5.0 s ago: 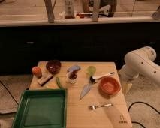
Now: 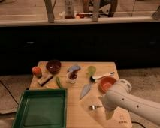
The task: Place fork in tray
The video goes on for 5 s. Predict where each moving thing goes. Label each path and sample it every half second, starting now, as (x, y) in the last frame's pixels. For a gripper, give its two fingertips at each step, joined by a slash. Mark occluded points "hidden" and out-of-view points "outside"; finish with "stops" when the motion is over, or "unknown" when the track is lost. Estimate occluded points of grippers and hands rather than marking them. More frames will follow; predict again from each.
silver metal fork: (100, 106) (100, 107) (100, 107) (100, 107) (100, 108) (100, 108) (100, 108) (101, 108) stops
robot's right gripper: (108, 119)/(99, 99) (107, 119)/(98, 100) (105, 120)/(97, 101) (104, 121)/(96, 102) (104, 121)/(96, 102) (103, 121)/(96, 103) (103, 121)/(96, 103) (103, 121)/(96, 104) (102, 119)/(97, 106) (101, 115)/(99, 110) (100, 111)/(100, 110)

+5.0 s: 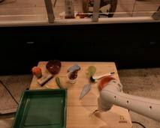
silver metal fork: (101, 109) (101, 110) (101, 110) (101, 111) (101, 111) (101, 112) (101, 112) (101, 113) stops
robot's right gripper: (100, 111)/(100, 110) (97, 109)/(97, 108) (98, 111)/(96, 105) (101, 117)/(94, 99) (101, 117)/(92, 98) (99, 117)/(91, 98) (97, 117)/(89, 98) (96, 116)/(88, 98) (96, 115)/(88, 98) stops

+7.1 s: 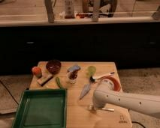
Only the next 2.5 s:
robot's right gripper: (96, 111)/(94, 105) (95, 107)/(94, 105) (91, 106)/(91, 104) (87, 106)/(86, 103) (87, 108)/(84, 100) (95, 115)/(89, 97)

